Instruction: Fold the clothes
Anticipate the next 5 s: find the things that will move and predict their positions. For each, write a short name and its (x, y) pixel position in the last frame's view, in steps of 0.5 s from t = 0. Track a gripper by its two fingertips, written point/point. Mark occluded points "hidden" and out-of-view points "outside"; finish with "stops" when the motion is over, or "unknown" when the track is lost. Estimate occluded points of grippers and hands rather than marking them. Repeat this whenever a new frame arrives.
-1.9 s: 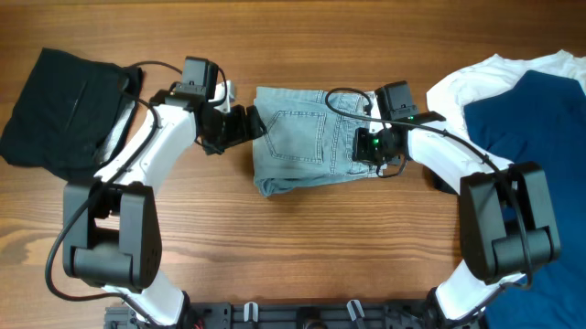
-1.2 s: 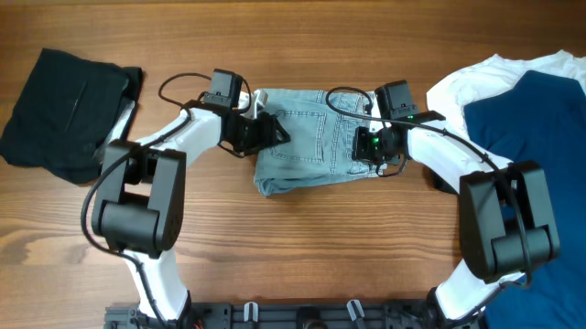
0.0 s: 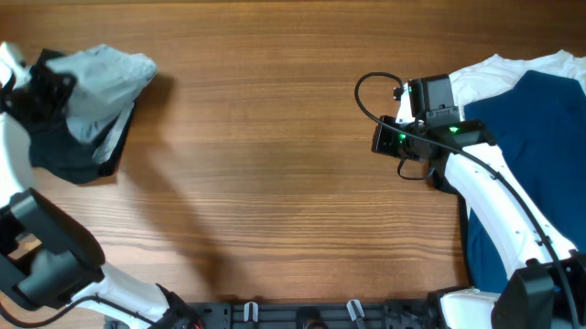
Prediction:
light blue denim shorts: (99, 89) (78, 80) (53, 29) (51, 37) (124, 46) (274, 114) (247, 132) (226, 146) (226, 146) (230, 144) (237, 140)
robot's left gripper: (68, 82)/(69, 82) (46, 66)/(47, 65) (23, 20)/(24, 19) (28, 28)/(29, 27) (106, 30)/(106, 29) (258, 95)/(259, 95) (191, 147)/(199, 143) (153, 161)/(177, 152) (179, 133)/(179, 133) (181, 161)/(182, 160) (230, 129)/(236, 127)
robot's right gripper: (375, 139)/(376, 139) (376, 139)/(376, 139) (376, 144)/(376, 144) (373, 146)/(373, 146) (374, 146)/(375, 146) (381, 144)/(381, 144) (368, 132)/(368, 132) (345, 124)/(347, 123) (343, 130)/(346, 129) stops

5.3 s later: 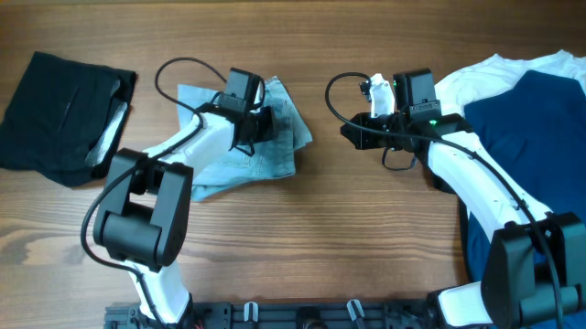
light blue denim shorts: (241, 137) (260, 147) (279, 157) (289, 158) (294, 153) (300, 148) (309, 146) (319, 143) (342, 137) (378, 129) (388, 128)
robot's left gripper: (266, 128)/(272, 127) (309, 164)/(311, 164) (251, 152)/(267, 149) (241, 190)/(245, 188) (232, 141)/(237, 139) (228, 152)/(238, 149) (227, 153)/(240, 148) (225, 153)/(240, 148) (222, 158)/(244, 151) (222, 157)/(245, 150) (236, 146)/(258, 138)
robot's right gripper: (343, 130)/(346, 130) (347, 116)/(354, 115) (325, 160)/(326, 160) (341, 168)/(342, 168) (338, 174)/(338, 174) (319, 169)/(337, 165) (326, 168)/(327, 168) (349, 157)/(350, 157) (370, 126)/(370, 126) (414, 119)/(415, 119) (396, 139)/(405, 140)

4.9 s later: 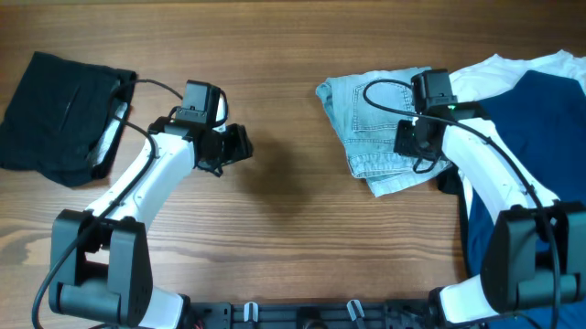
light blue denim shorts: (388, 128) (388, 128) (389, 128) (390, 128) (390, 128) (345, 126) (155, 79) (81, 88) (78, 99) (79, 109) (85, 115)
robot's left gripper: (230, 152)/(252, 145) (274, 129)/(298, 121) (316, 139)/(339, 129) (343, 141)/(363, 130) (354, 138)/(360, 134) (316, 134)/(316, 133) (138, 55)/(138, 54) (48, 73)/(49, 72) (41, 127)/(49, 110) (7, 134)/(8, 134) (79, 154)/(81, 151)
robot's right gripper: (403, 145)/(413, 147) (401, 150)/(401, 150) (399, 152)/(399, 152) (399, 152)/(399, 152) (398, 152)/(399, 152) (386, 153)/(386, 153) (393, 133)/(393, 133) (392, 144)/(392, 144) (392, 147)/(392, 147) (391, 146)/(392, 146) (391, 140)/(392, 140)

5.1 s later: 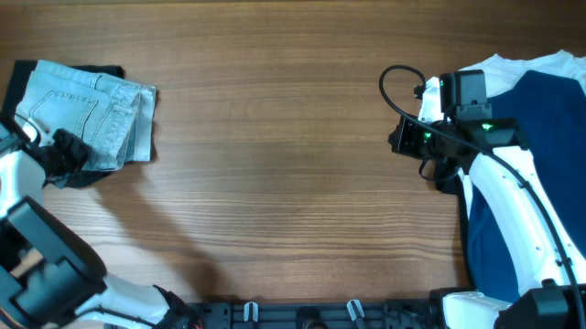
robot's left gripper: (83, 155)/(90, 145) (157, 125)/(205, 122) (176, 132)/(230, 138) (174, 132)/(228, 137) (174, 131)/(228, 137) (174, 131)/(228, 137) (174, 131)/(228, 137) (174, 131)/(228, 137) (172, 131)/(227, 136) (128, 129)/(186, 126) (146, 173)/(196, 171)
robot's right gripper: (391, 138)/(392, 138) (396, 108)/(413, 108) (388, 108)/(430, 109) (403, 93)/(440, 116) (403, 133)/(449, 128) (405, 178)/(451, 169) (397, 179)/(436, 175) stops

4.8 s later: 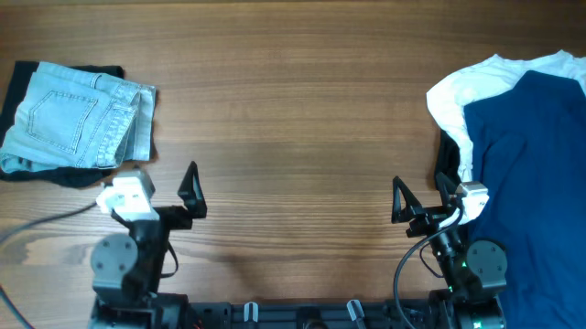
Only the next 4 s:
robot's left gripper: (141, 168)/(193, 165) (156, 177)/(202, 175) stops
robot's right gripper: (397, 179)/(436, 175) (397, 179)/(436, 175) (397, 179)/(436, 175) (397, 179)/(436, 175) (393, 179)/(441, 164) (387, 182)/(435, 163) stops

